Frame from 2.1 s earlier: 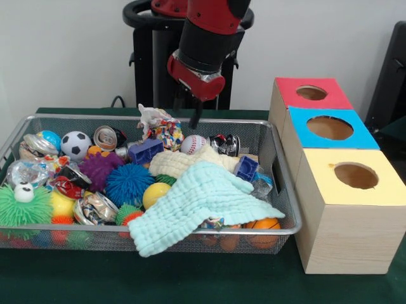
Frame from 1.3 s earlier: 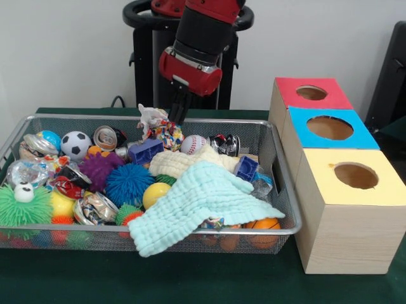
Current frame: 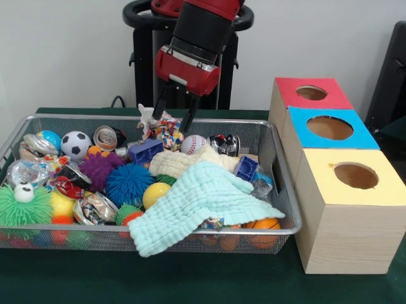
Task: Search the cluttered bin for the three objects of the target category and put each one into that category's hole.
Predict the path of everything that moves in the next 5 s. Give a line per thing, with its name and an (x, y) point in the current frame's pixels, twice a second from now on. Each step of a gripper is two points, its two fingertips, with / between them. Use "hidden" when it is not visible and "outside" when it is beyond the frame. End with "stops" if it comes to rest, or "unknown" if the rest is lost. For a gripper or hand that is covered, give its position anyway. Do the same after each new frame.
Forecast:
cream cloth: (195, 168) (195, 168) (195, 168) (195, 168) (195, 168) (195, 168) (195, 168) (194, 168) (193, 166) (191, 163) (191, 160)
mint green cloth: (199, 205) (199, 205) (199, 205) (199, 205) (198, 206) (193, 202) (189, 200) (192, 200) (191, 198) (188, 194) (187, 192)
long blue toy block: (146, 151) (146, 151) (146, 151) (146, 151) (146, 151) (142, 151) (137, 150) (136, 150) (136, 150) (134, 149) (132, 149)
green spiky ball: (167, 186) (167, 186) (167, 186) (167, 186) (167, 188) hidden hidden hidden (169, 188) (170, 178) (170, 175)
gripper: (175, 127)/(154, 117) (176, 134)/(154, 126) (183, 151)/(160, 145) (187, 166)/(165, 161) (179, 180)/(158, 176) (177, 184)/(155, 183) (169, 184)/(160, 184) (164, 182)/(164, 182) (154, 174)/(154, 174) (137, 155)/(137, 155) (141, 146)/(141, 146)

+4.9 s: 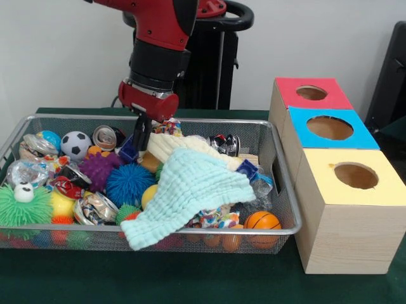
cream cloth: (191, 160) (190, 163) (191, 163) (191, 163) (191, 163) (192, 164) (194, 165) (194, 165) (194, 166) stops
gripper: (135, 146)/(135, 146) (143, 145)/(143, 145) (143, 143)/(143, 143) (139, 125)/(139, 125) (153, 133)/(153, 133) (183, 142)/(183, 142) (199, 147)/(184, 142) (192, 144)/(173, 137) (188, 149)/(169, 142) (194, 164)/(174, 160) (178, 164)/(178, 164)

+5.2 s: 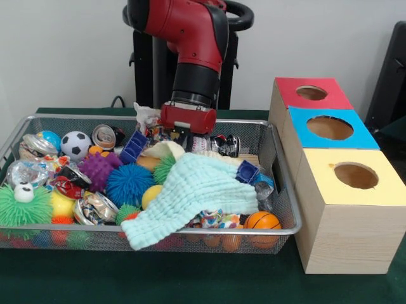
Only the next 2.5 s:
cream cloth: (195, 169) (191, 165) (189, 160) (189, 159) (187, 147) (185, 127)
mint green cloth: (188, 195) (187, 193) (186, 191) (187, 191) (184, 188) (180, 177)
crumpled colorful paper: (156, 127) (157, 126) (155, 126) (154, 125) (145, 121) (122, 112)
blue toy block: (247, 172) (244, 169) (241, 167) (241, 167) (241, 167) (238, 172)
green spiky ball: (170, 171) (168, 168) (167, 166) (168, 166) (170, 156) (152, 108)
gripper: (177, 163)/(177, 163) (163, 146)/(163, 146) (159, 135)/(159, 135) (160, 133)/(160, 133) (157, 119)/(157, 119) (162, 78)/(162, 78)

